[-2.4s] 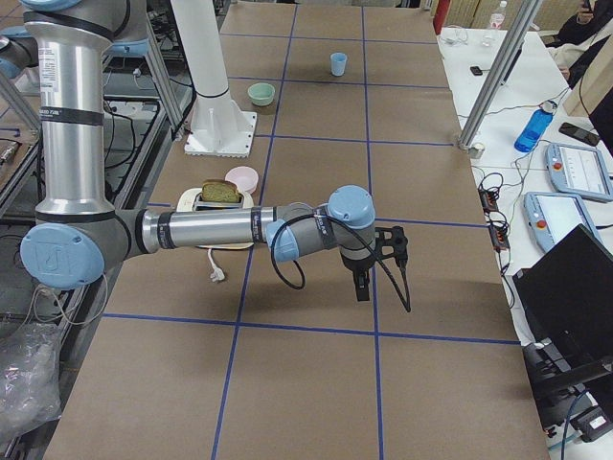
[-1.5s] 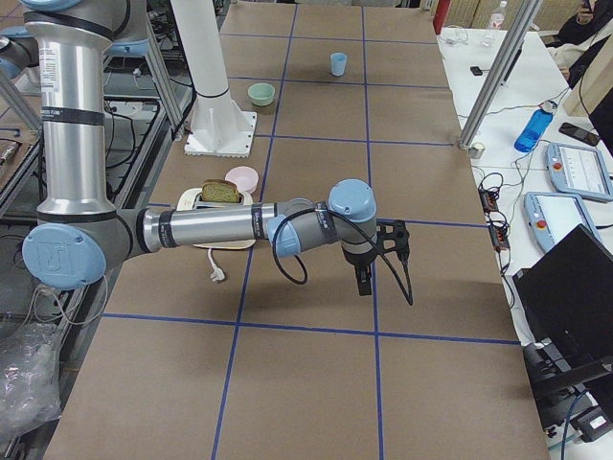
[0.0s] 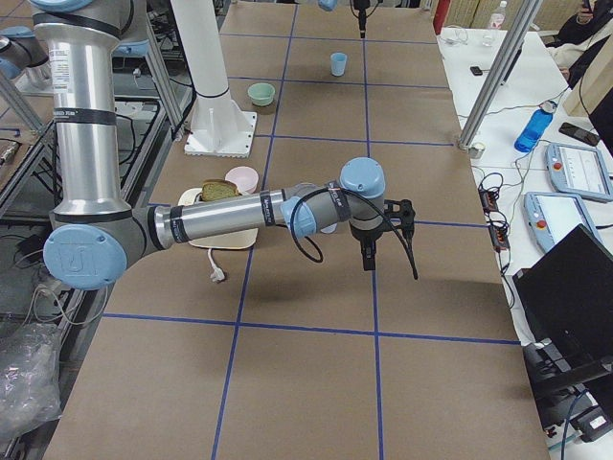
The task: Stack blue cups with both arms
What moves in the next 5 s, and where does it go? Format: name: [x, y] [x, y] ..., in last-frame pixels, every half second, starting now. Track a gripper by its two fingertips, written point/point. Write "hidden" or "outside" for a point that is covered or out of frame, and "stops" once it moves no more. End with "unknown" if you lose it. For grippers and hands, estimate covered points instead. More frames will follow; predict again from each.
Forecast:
light blue cup: [338, 64] [338, 64] [338, 64] [338, 64] [338, 65] [340, 67] [344, 70] [347, 74] [346, 82] [346, 88] [345, 91]
robot's left gripper: [362, 31]/[362, 37] [349, 42]/[348, 48] [342, 47]/[342, 55] [339, 52]/[338, 59] [338, 56]/[337, 61] [338, 60]/[338, 60] [344, 61]/[344, 61] [345, 69]/[345, 69] [343, 77]/[343, 77] [343, 83]/[343, 83] [343, 85]/[343, 85]
robot's right gripper: [368, 235]/[370, 266] [368, 235]/[370, 265] [368, 235]/[370, 266] [368, 235]/[370, 266] [368, 235]/[370, 266] [368, 235]/[370, 265] [364, 226]/[365, 255] [357, 217]/[357, 244] [350, 208]/[349, 233] [344, 204]/[343, 228] [335, 208]/[335, 231]

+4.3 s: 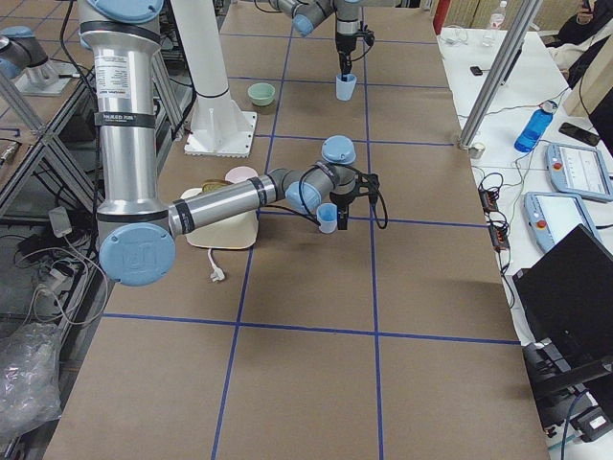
light blue cup: [346, 87] [345, 91] [345, 91] [345, 92] [345, 94] [345, 99] [344, 107] [340, 119] [337, 124] [333, 128] [332, 130]
light blue cup: [328, 218] [328, 218] [328, 218] [328, 218] [331, 215] [339, 207] [348, 197] [361, 184] [364, 182] [368, 179] [370, 178]
robot's left gripper: [344, 81]/[344, 81] [343, 85]/[343, 85] [343, 85]/[343, 86] [343, 86]/[343, 86] [343, 86]/[343, 86] [345, 87]/[345, 88] [343, 100]/[343, 101] [338, 114]/[338, 114] [333, 118]/[333, 119] [331, 122]/[331, 122] [331, 122]/[332, 125]
robot's right gripper: [345, 204]/[344, 228] [338, 207]/[338, 230] [331, 209]/[331, 232] [330, 212]/[330, 232] [331, 221]/[331, 225] [332, 218]/[332, 219] [348, 203]/[348, 203] [362, 189]/[362, 189] [366, 185]/[366, 185] stops

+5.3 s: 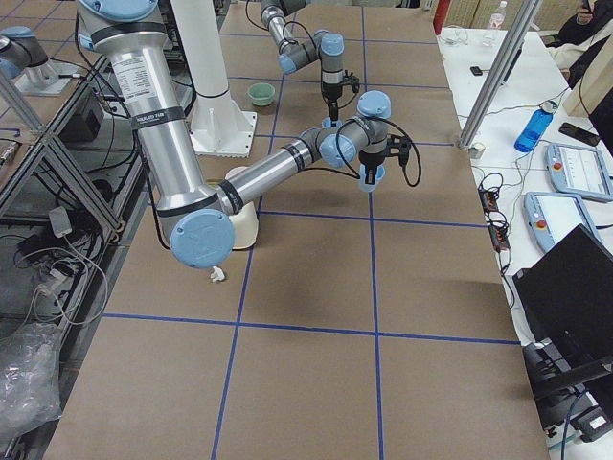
light blue cup: [372, 177] [376, 160] [368, 144] [360, 127] [351, 113] [343, 112] [337, 113] [335, 117] [333, 121] stops
robot's left gripper: [332, 119]/[334, 126] [342, 90]/[343, 99] [367, 47]/[366, 54] [379, 15]/[377, 22] [381, 3]/[377, 11] [377, 5]/[373, 13] stops
robot's right gripper: [371, 182]/[371, 183] [375, 163]/[375, 163] [369, 138]/[369, 138] [357, 124]/[356, 125] [347, 116]/[347, 116] [342, 114]/[341, 115] [334, 116]/[334, 117] [330, 119]/[330, 119] [330, 119]/[330, 120] [333, 116]/[331, 122] [350, 113]/[346, 131]

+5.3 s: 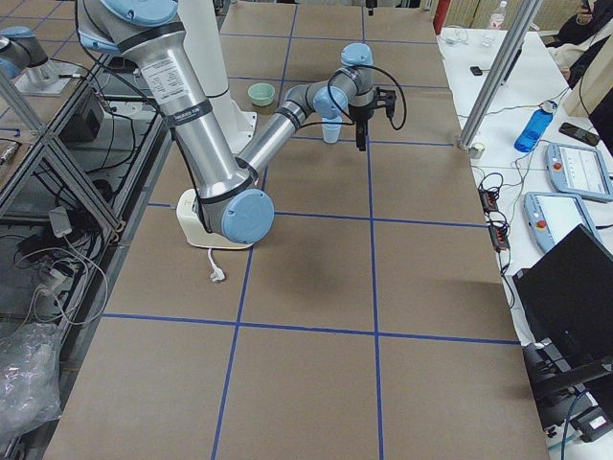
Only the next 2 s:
robot's right gripper: [364, 130]/[362, 150] [375, 186]/[378, 210] [373, 241]/[378, 270] [374, 279]/[378, 310] [379, 283]/[385, 314]

